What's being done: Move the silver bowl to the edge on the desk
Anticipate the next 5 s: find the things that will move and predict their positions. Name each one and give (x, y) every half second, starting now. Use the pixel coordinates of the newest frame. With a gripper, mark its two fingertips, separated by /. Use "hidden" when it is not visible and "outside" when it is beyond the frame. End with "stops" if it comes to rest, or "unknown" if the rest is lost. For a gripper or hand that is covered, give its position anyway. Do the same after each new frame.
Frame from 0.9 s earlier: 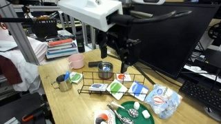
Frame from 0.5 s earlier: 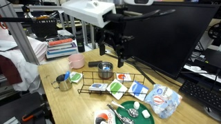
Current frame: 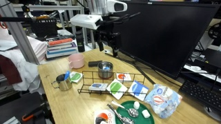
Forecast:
gripper: (116, 56)/(103, 51) (116, 55)/(104, 51) (116, 53)/(103, 49) (110, 47)/(98, 48) (109, 51)/(97, 52) (110, 52)/(98, 53) (114, 58)/(102, 58) (118, 63)/(107, 63) (118, 67)/(108, 67) (116, 69)/(112, 68) (115, 67)/(114, 67)

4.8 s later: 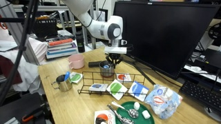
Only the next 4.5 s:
silver bowl: (107, 69) (104, 65) (97, 60) (82, 58) (69, 57) (64, 57) (55, 63) (55, 68) (58, 70) (58, 71)
gripper: (115, 68)/(114, 68) (114, 66)/(113, 66) (106, 59)/(105, 59) (92, 56)/(91, 56) (76, 55)/(75, 55) (75, 54)/(74, 55) (64, 62)/(62, 62) (66, 64)/(65, 64) (67, 67)/(66, 68) (70, 63)/(63, 65)

